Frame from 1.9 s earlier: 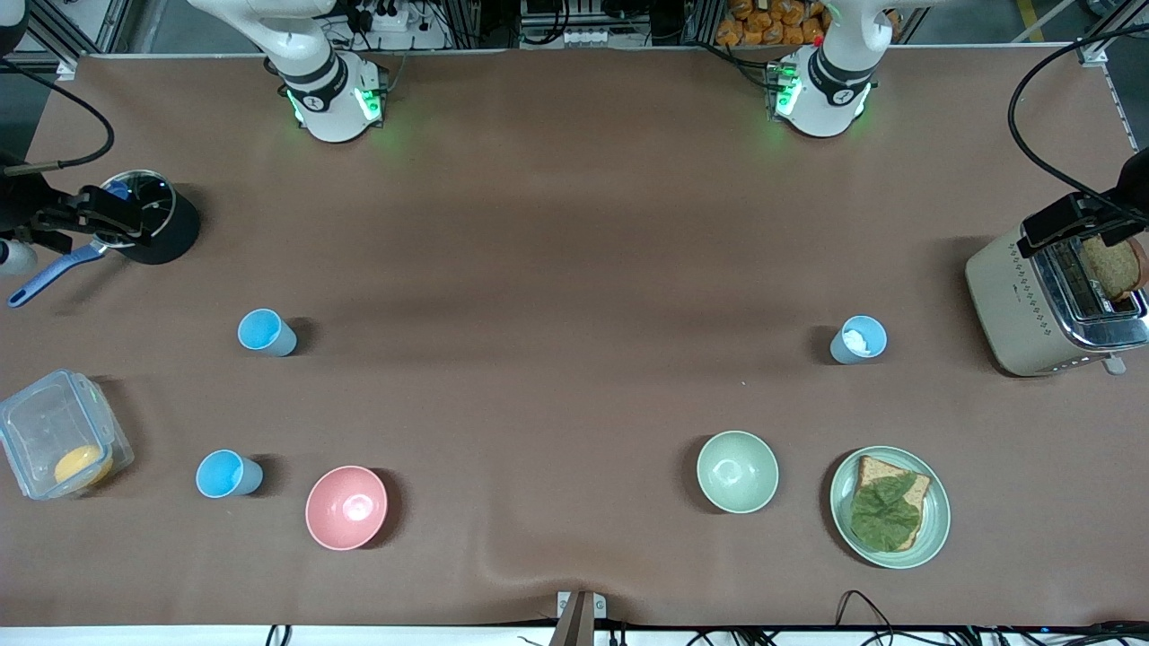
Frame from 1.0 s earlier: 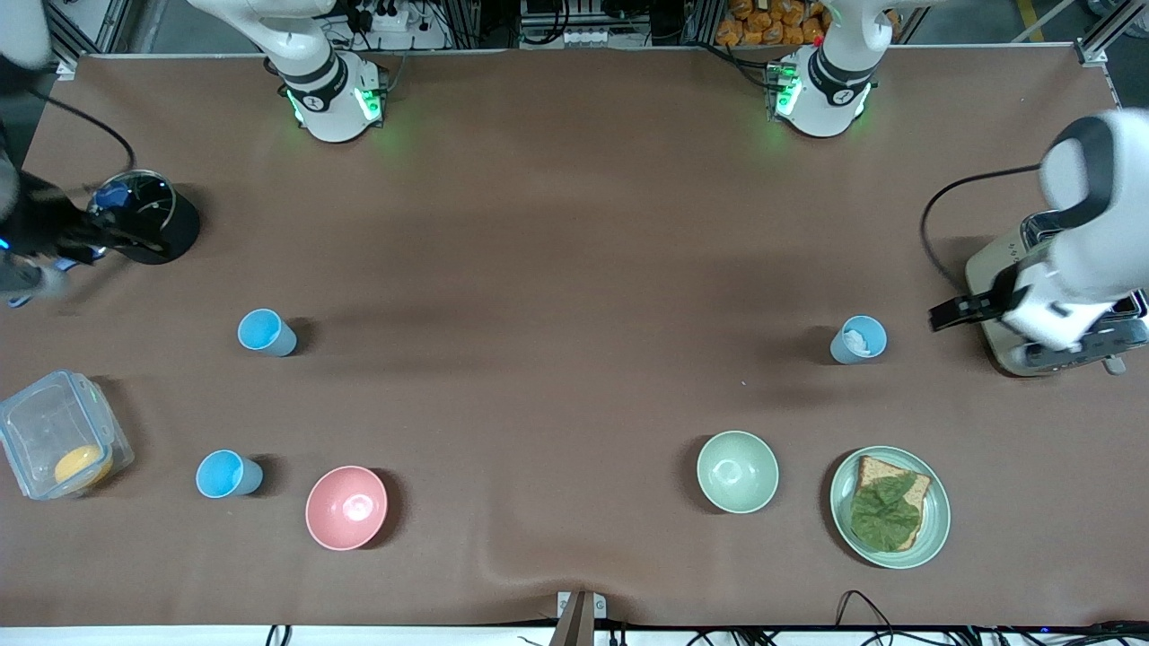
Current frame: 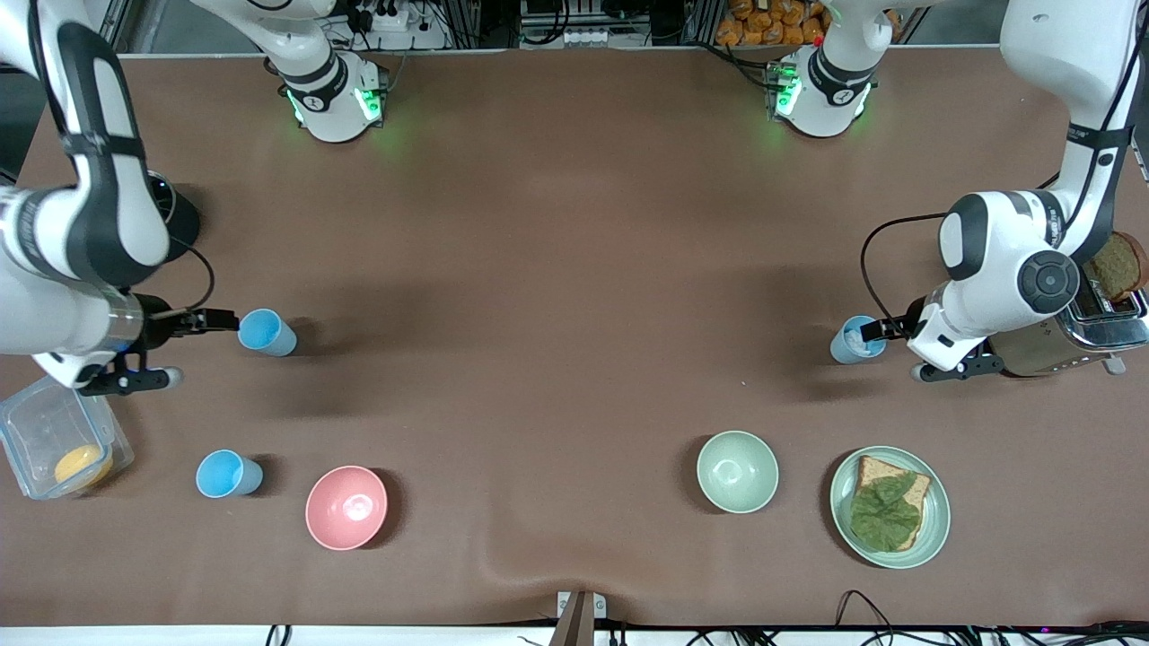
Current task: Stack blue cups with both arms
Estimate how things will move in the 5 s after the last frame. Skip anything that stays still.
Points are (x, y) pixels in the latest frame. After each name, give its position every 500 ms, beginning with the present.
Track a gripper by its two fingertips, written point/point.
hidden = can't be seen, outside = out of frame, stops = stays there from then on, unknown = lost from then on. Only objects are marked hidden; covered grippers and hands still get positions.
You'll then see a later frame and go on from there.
blue cup: (266, 332) (266, 332) (267, 332) (269, 332) (264, 327) (273, 313) (316, 297) (370, 282) (409, 271) (448, 260) (497, 249)
pale blue cup with white contents: (858, 339) (858, 339) (858, 339) (853, 340) (791, 320) (695, 287) (620, 271) (578, 269) (578, 274) stops
robot's left gripper: (868, 337)/(916, 330) (856, 337)/(898, 331) (866, 337)/(879, 335) (872, 342)/(874, 342) (814, 318)/(815, 318) (713, 285)/(715, 285) (628, 264)/(630, 264) (593, 271)/(595, 270) (593, 278)/(595, 278) (583, 283)/(607, 280) (621, 274)/(675, 264)
robot's right gripper: (183, 330)/(235, 324) (212, 331)/(258, 326) (226, 333)/(268, 329) (248, 331)/(263, 330) (252, 331)/(254, 331) (253, 312)/(255, 312) (292, 295)/(294, 295) (360, 278)/(362, 278) (378, 273)/(380, 273) (427, 259)/(430, 259) (468, 250)/(471, 250)

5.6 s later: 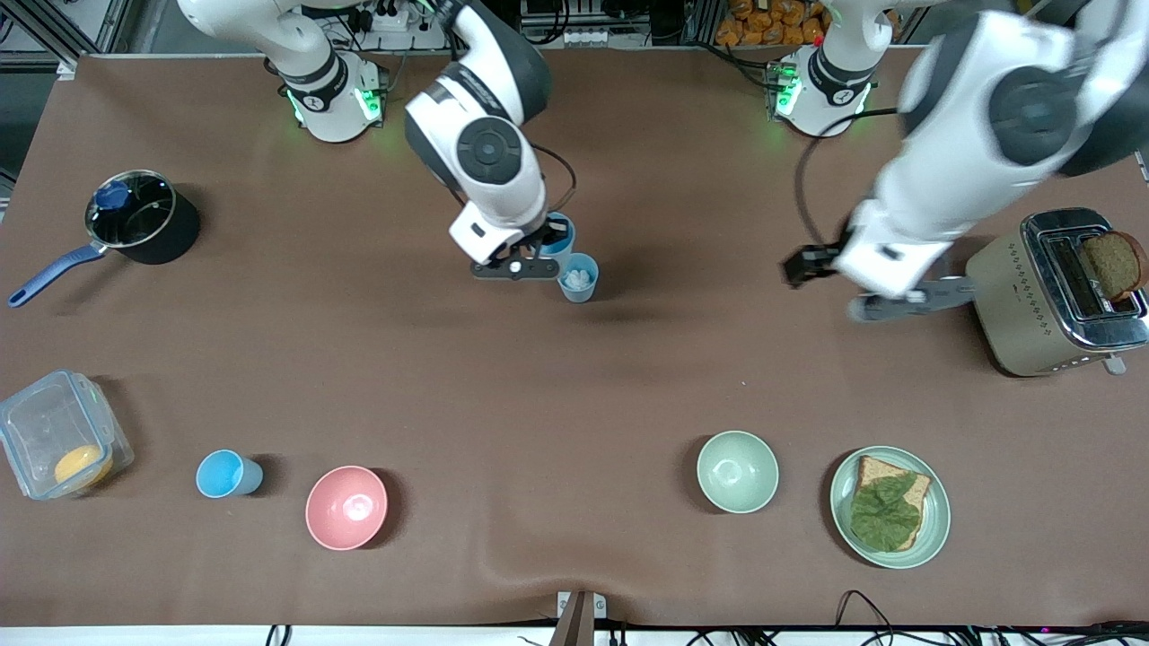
blue cup: (555, 237) (578, 250) (578, 257) stops
robot's left gripper: (795, 283)/(857, 270) (899, 272)/(963, 256) (958, 264)/(1026, 250) (985, 257)/(1055, 244) (985, 257)/(1055, 244) (983, 257)/(1053, 244) (980, 257)/(1050, 244) (979, 254)/(1049, 241) (978, 251)/(1048, 238) (984, 239)/(1055, 226) (1009, 223)/(1084, 209)
robot's right gripper: (531, 244)/(533, 244) (556, 253)/(558, 253) (556, 258)/(558, 258) (556, 262)/(560, 262) (526, 261)/(560, 264) (383, 287)/(441, 284) (256, 282)/(317, 277) (135, 258)/(205, 251) (80, 247)/(153, 242) (66, 243)/(139, 239) (67, 243)/(139, 240)

